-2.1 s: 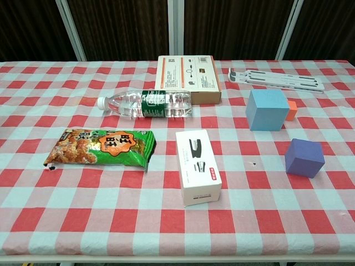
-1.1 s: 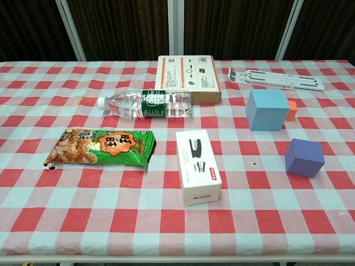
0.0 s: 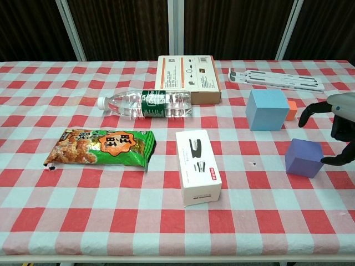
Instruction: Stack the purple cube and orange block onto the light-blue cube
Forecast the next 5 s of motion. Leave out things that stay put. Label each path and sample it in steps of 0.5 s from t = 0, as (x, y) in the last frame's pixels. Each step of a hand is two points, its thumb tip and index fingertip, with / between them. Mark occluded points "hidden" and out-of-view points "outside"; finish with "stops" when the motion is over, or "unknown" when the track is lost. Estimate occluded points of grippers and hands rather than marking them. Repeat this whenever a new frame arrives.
purple cube: (305, 158) (305, 158) (304, 158) (305, 139) (308, 90) (288, 71) (279, 83) (277, 88) stops
robot hand: (322, 161)/(301, 126) (313, 165)/(295, 133) (311, 168)/(296, 140) (311, 148)/(298, 122) (314, 98)/(301, 71) (294, 77)/(280, 54) (284, 87)/(271, 67) (282, 92)/(269, 72) (285, 92)/(265, 61) (306, 89)/(283, 52) (352, 86)/(334, 60)

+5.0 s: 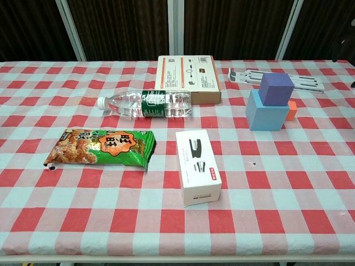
orange block: (287, 110) (287, 110) (287, 110) (287, 110) (288, 109) (293, 87) (294, 59) (284, 63) (281, 70) stops
robot hand: (352, 86)/(334, 60) (321, 104)/(309, 81) (301, 110)/(292, 85) (288, 115)/(282, 96) (288, 116)/(283, 100) (293, 95)/(287, 78) (294, 67)/(287, 48) (283, 71)/(277, 51) (279, 78)/(273, 58) (280, 79)/(267, 50) (300, 46)/(289, 19)

